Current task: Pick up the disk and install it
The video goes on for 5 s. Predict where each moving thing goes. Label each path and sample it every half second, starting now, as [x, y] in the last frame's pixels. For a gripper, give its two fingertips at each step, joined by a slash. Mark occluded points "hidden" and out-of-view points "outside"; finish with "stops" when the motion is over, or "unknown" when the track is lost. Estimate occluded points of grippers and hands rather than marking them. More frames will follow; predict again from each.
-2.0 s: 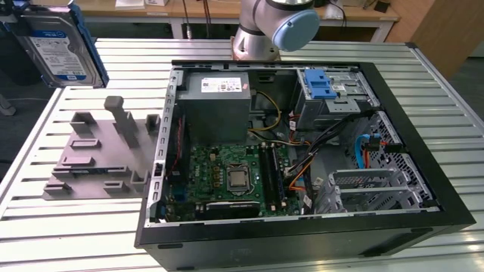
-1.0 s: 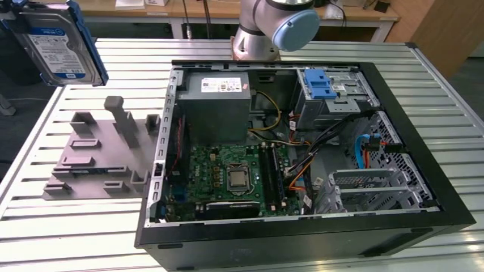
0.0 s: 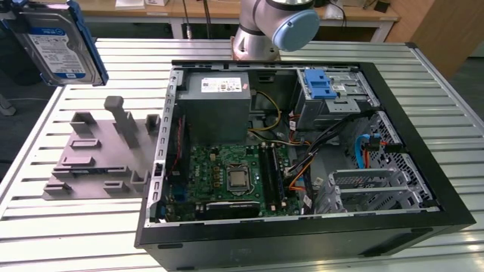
hard disk in blue caddy: [57, 45] [57, 45] [57, 44] [56, 42] [55, 41] [54, 40] [54, 38] [53, 37] [53, 36] stops
gripper: [36, 26]/[28, 34] [35, 25]/[27, 34] [35, 25]/[27, 33] [34, 23]/[26, 31] [33, 21]/[24, 30] [32, 20]/[23, 28] [31, 19]/[22, 27] [30, 17]/[21, 25] [29, 15]/[20, 23] [28, 13]/[19, 22] [27, 12]/[18, 20]

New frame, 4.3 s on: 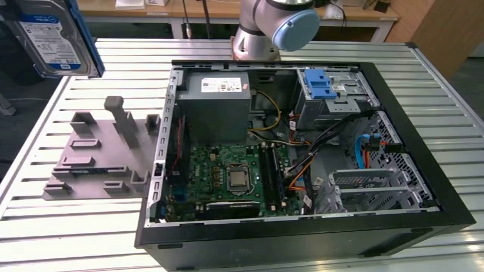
hard disk in blue caddy: [52, 35] [51, 33] [51, 32] [50, 30] [49, 29] [48, 27] [47, 25] stops
gripper: [28, 14]/[19, 22] [27, 12]/[18, 20] [26, 10]/[17, 18] [25, 9]/[16, 17] [24, 7]/[14, 15] [23, 5]/[13, 13] [21, 3]/[12, 11] stops

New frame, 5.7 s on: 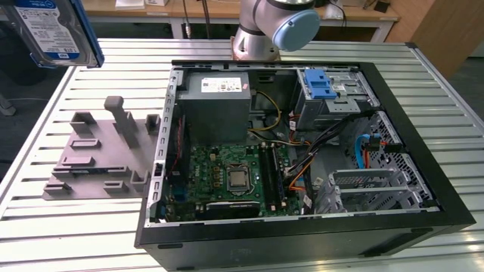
hard disk in blue caddy: [50, 23] [52, 23] [54, 23] [56, 23] [58, 23] [60, 23] [62, 23] [64, 23] [66, 23] stops
gripper: outside/[15, 7] outside/[17, 7] outside/[19, 7] outside/[22, 7] outside/[25, 7] outside/[26, 7] outside/[28, 7] outside/[30, 7] outside/[33, 7] stops

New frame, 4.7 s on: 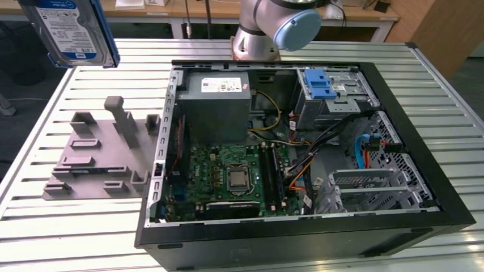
hard disk in blue caddy: [69, 23] [71, 23] [73, 23] [74, 23] [76, 23] [79, 23] [81, 23] [83, 23] [85, 23] [87, 23] [89, 23]
gripper: outside/[35, 8] outside/[37, 8] outside/[39, 8] outside/[41, 8] outside/[44, 8] outside/[46, 8] [57, 0]/[49, 8] [59, 0]/[51, 8] [61, 0]/[54, 8] [63, 0]/[56, 8] [65, 0]/[58, 8]

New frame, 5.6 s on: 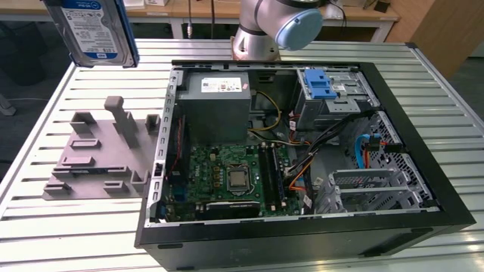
hard disk in blue caddy: [92, 23] [94, 23] [96, 23] [99, 23] [101, 23] [103, 23] [105, 23] [107, 23] [109, 23] [111, 23] [113, 23]
gripper: [68, 0]/[60, 8] [70, 0]/[63, 8] [73, 0]/[66, 8] [76, 0]/[69, 8] [78, 0]/[71, 8] [81, 0]/[74, 8] [83, 0]/[76, 8] [85, 0]/[78, 8] [87, 0]/[81, 8] [89, 0]/[82, 8] [91, 0]/[85, 8]

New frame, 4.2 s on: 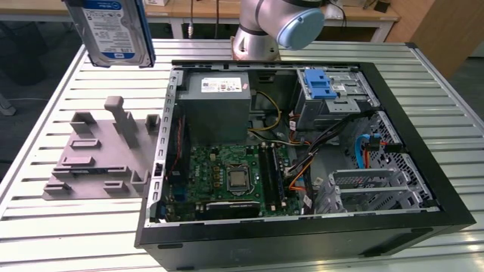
hard disk in blue caddy: [110, 23] [112, 23] [114, 23] [116, 23] [119, 23] [122, 24] [124, 26] [126, 29] [128, 31] [131, 33] [138, 34]
gripper: [88, 0]/[81, 8] [90, 0]/[83, 8] [92, 0]/[86, 8] [94, 1]/[88, 8] [98, 1]/[92, 8] [101, 1]/[95, 8] [103, 3]/[97, 10] [104, 5]/[98, 13] [105, 8]/[100, 16] [108, 9]/[103, 17] [117, 10]/[111, 18]

